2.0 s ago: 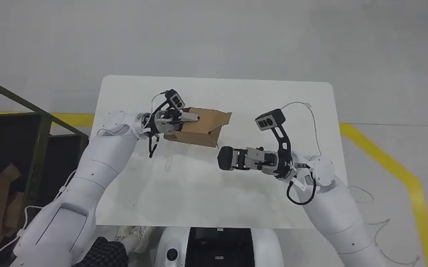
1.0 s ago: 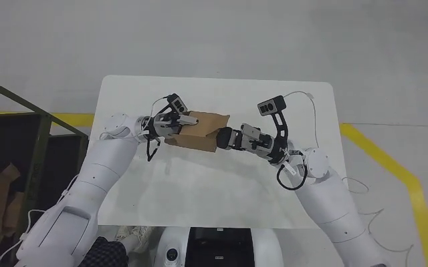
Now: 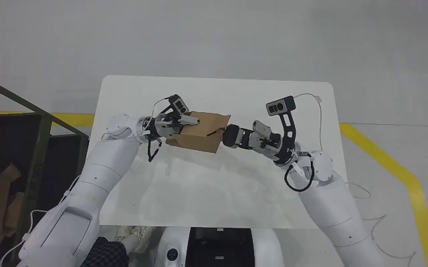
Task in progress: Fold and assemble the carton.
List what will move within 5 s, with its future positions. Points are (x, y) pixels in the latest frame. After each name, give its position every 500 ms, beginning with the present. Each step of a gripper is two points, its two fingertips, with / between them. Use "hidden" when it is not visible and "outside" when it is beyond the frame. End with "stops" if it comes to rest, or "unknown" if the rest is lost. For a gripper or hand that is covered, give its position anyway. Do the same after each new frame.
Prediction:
robot's right gripper: (257, 125)/(222, 132) (251, 121)/(216, 133) (242, 125)/(208, 138) (267, 127)/(224, 136) (243, 114)/(215, 127) (243, 113)/(218, 129) (237, 121)/(223, 124) (218, 130)/(228, 121) (219, 129)/(236, 120) (215, 133)/(234, 123) (213, 134)/(232, 123)

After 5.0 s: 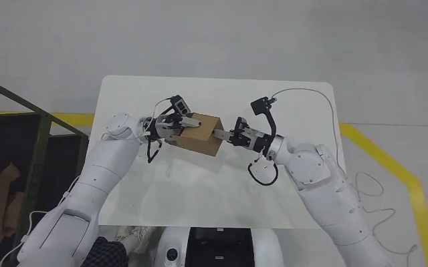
brown cardboard carton: (197, 134) (197, 134) (196, 132) (203, 140) (210, 140) (216, 139) stops
robot's left gripper: (202, 125)/(202, 124) (202, 125)/(202, 124) (202, 121)/(202, 121) (215, 146)/(215, 146) (219, 149)/(220, 149) (223, 132)/(244, 156) (224, 116)/(239, 144) (187, 92)/(201, 123) (162, 93)/(175, 126) (158, 91)/(168, 121) (158, 91)/(168, 121)
robot's right gripper: (213, 134)/(232, 124) (211, 133)/(230, 123) (232, 132)/(247, 121) (243, 153)/(257, 127) (255, 158)/(267, 133) (267, 159)/(275, 133) (282, 157)/(285, 131) (259, 147)/(265, 129) (229, 140)/(246, 113) (227, 140)/(245, 111) (227, 148)/(236, 117)

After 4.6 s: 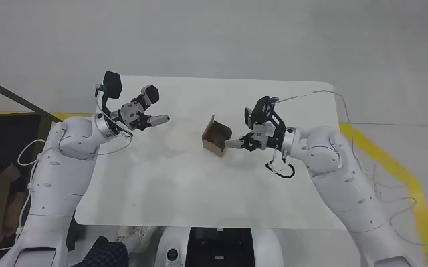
brown cardboard carton: (217, 138) (217, 138) (215, 139) (208, 147) (200, 156) (200, 156) (200, 156) (198, 151) (210, 138) (222, 129) (227, 126)
robot's right gripper: (224, 146)/(240, 115) (225, 148)/(235, 118) (217, 164)/(222, 133) (211, 202)/(211, 165) (218, 160)/(232, 129) (205, 166)/(218, 133) (198, 155)/(209, 133) (203, 142)/(204, 142) (217, 128)/(217, 128) (239, 122)/(239, 121) (240, 121)/(240, 121)

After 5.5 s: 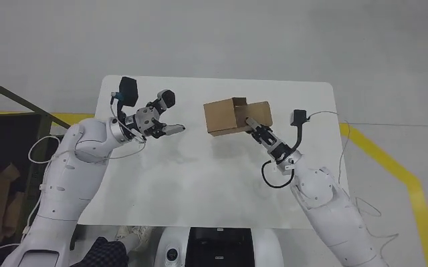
brown cardboard carton: (233, 117) (239, 119) (232, 123) (227, 125) (225, 125) (224, 125) (222, 125) (215, 121) (213, 120) (216, 124) (218, 129)
robot's left gripper: (174, 95)/(184, 131) (200, 114)/(205, 157) (200, 111)/(203, 156) (203, 109)/(205, 154) (203, 107)/(205, 152) (206, 112)/(208, 141) (206, 113)/(208, 140) (196, 108)/(199, 134) (195, 107)/(198, 134) (199, 112)/(202, 139) (202, 116)/(204, 144)
robot's right gripper: (246, 118)/(246, 118) (249, 121)/(249, 121) (242, 126)/(242, 126) (238, 127)/(238, 127) (235, 127)/(235, 127) (233, 127)/(233, 127) (233, 124)/(234, 126) (267, 117)/(263, 124) (247, 139)/(243, 137) (228, 130)/(228, 130) (224, 126)/(224, 126)

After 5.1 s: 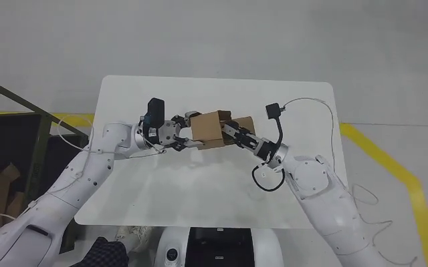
brown cardboard carton: (218, 129) (219, 130) (218, 131) (218, 131) (218, 131) (219, 132) (218, 136) (214, 138) (210, 139) stops
robot's left gripper: (202, 117)/(204, 145) (202, 117)/(204, 145) (203, 121)/(205, 149) (203, 118)/(204, 146) (203, 117)/(204, 145) (199, 114)/(201, 142) (201, 118)/(202, 147) (203, 126)/(203, 154) stops
robot's right gripper: (222, 127)/(222, 127) (238, 113)/(238, 113) (233, 101)/(233, 101) (225, 118)/(225, 118) (222, 118)/(222, 118) (266, 114)/(266, 114) (238, 134)/(238, 134) (233, 132)/(233, 133) (225, 134)/(226, 138) stops

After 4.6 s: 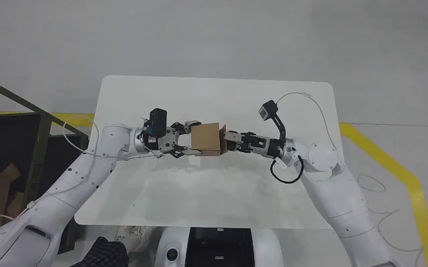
robot's left gripper: (202, 126)/(202, 154) (202, 125)/(202, 153) (202, 125)/(202, 153) (202, 125)/(202, 153) (202, 125)/(203, 153) (202, 124)/(203, 151) (202, 123)/(203, 150) (200, 121)/(201, 149) stops

